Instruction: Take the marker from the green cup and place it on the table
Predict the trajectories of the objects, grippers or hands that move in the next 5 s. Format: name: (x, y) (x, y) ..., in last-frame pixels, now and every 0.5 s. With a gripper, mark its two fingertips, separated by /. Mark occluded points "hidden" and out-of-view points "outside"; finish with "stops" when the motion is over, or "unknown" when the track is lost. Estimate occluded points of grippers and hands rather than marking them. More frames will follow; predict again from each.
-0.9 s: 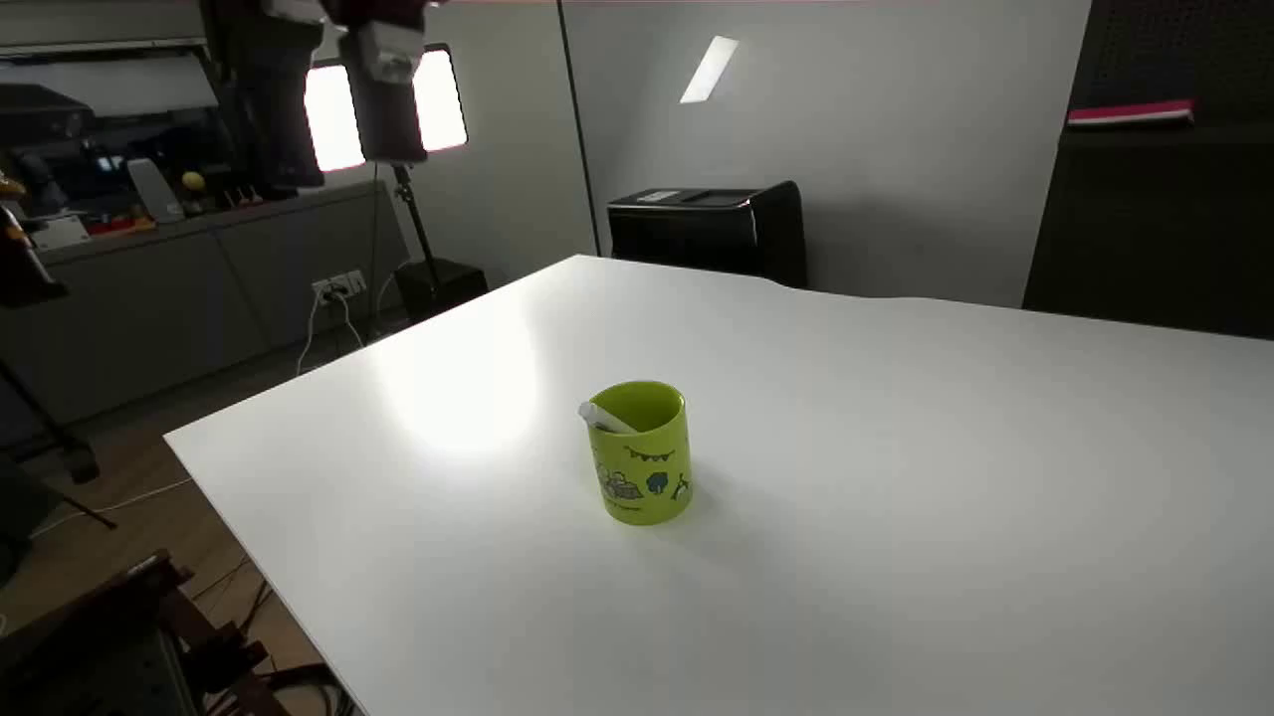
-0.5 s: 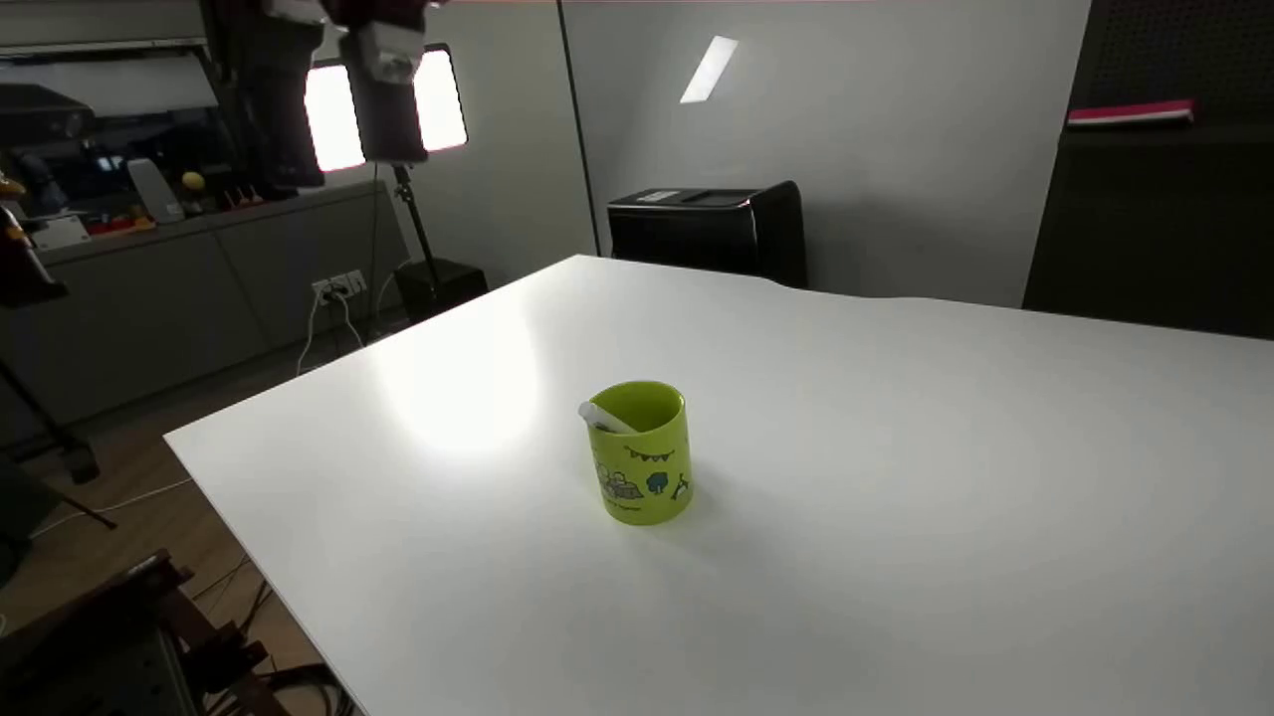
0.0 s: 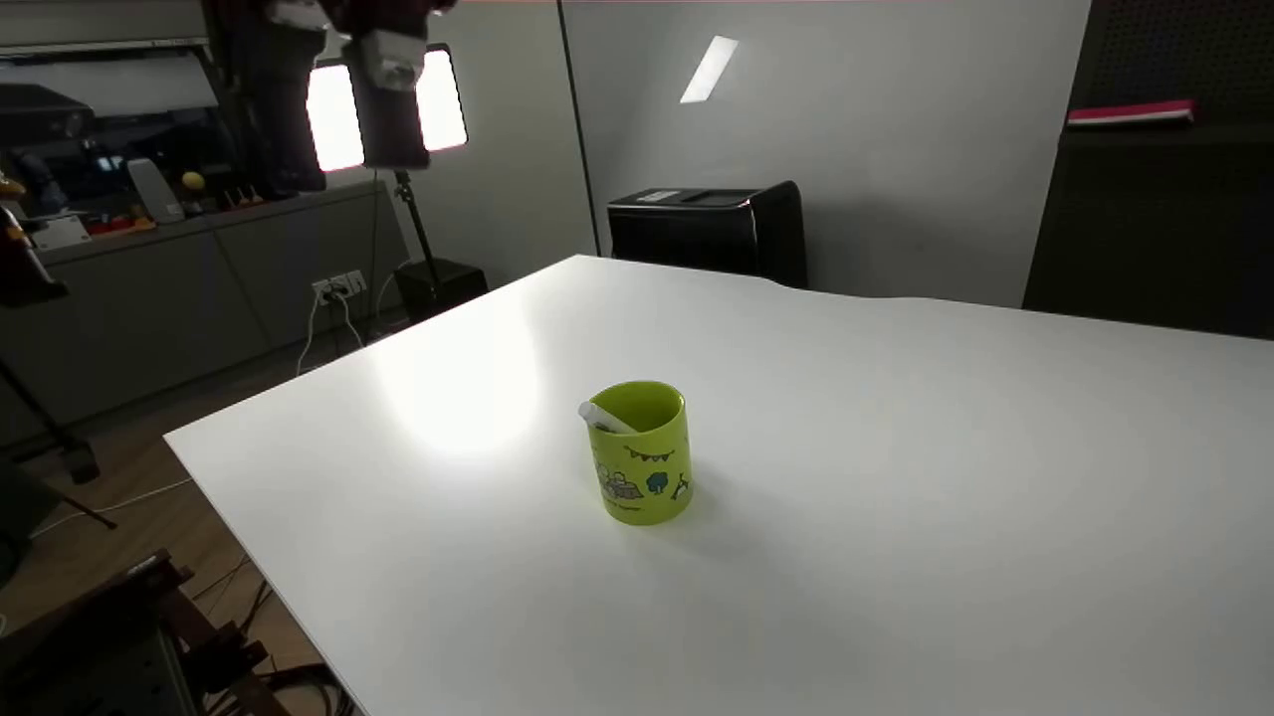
gripper: (397, 164)/(306, 187) (594, 233)/(489, 248) (629, 280)/(533, 281) (624, 315)/(537, 313) (632, 387)/(546, 378) (656, 398)/(567, 391) (657, 401)/(569, 394) (657, 404)/(568, 397) (656, 415)/(567, 420) (650, 416)/(566, 421) (666, 407)/(584, 416)

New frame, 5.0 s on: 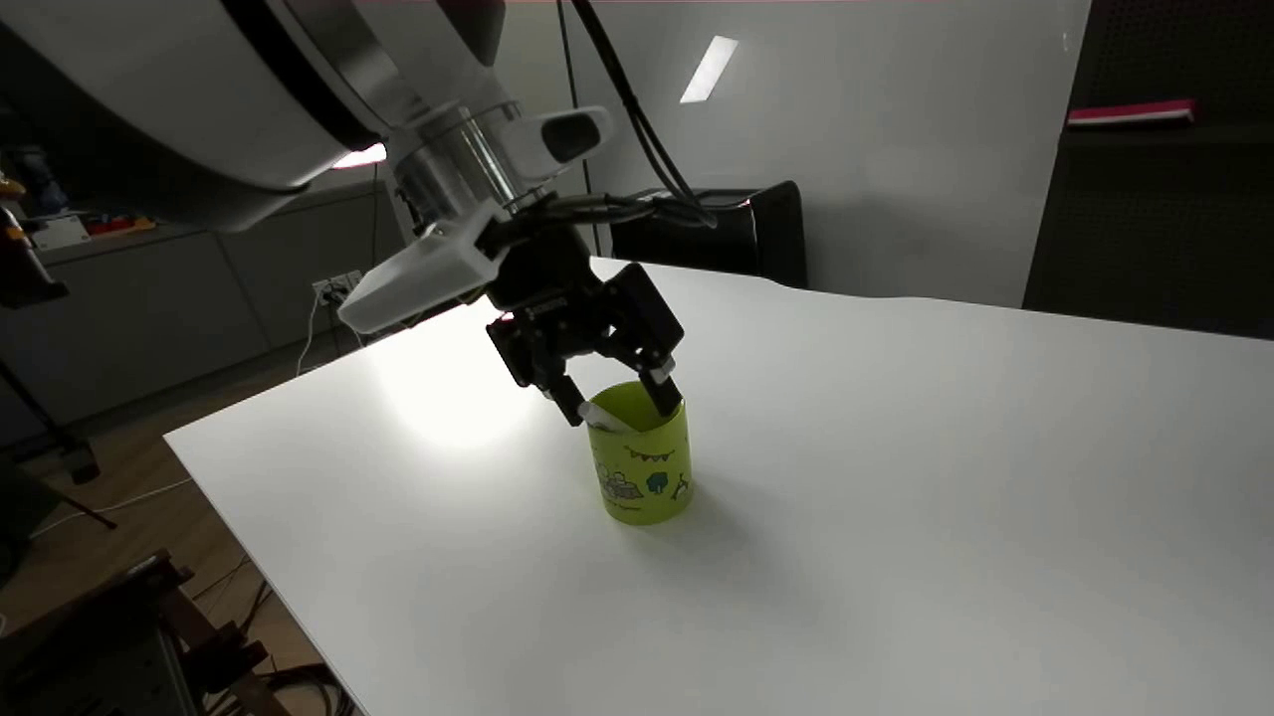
white marker with blue cap: (625, 436) (646, 437) (673, 419) (707, 372) (741, 325) (711, 297) (663, 301) (630, 347) (632, 382) (634, 416) (666, 446)
green mug with cartoon print: (639, 453) (653, 453) (676, 447) (714, 433) (752, 418) (762, 414) stops
gripper: (666, 407)/(584, 416) (662, 420)/(608, 427) (657, 434)/(637, 437) (682, 394)/(663, 398) (725, 314)/(707, 319) (680, 281)/(661, 283) (653, 260)/(632, 264) (606, 333)/(587, 334) (566, 385)/(548, 385) (603, 385)/(586, 388) (606, 428)/(555, 436)

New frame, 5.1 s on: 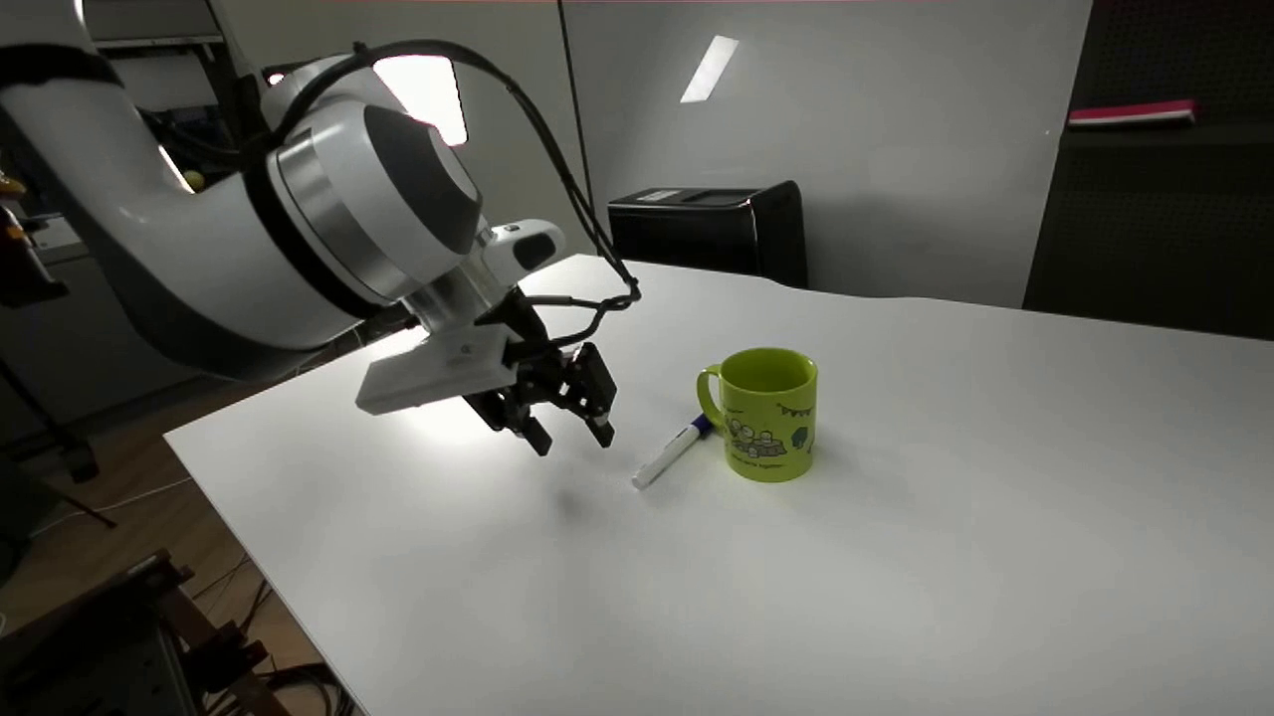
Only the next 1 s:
gripper: (603, 436)/(548, 444) (620, 417)/(545, 422) (674, 325)/(604, 325)

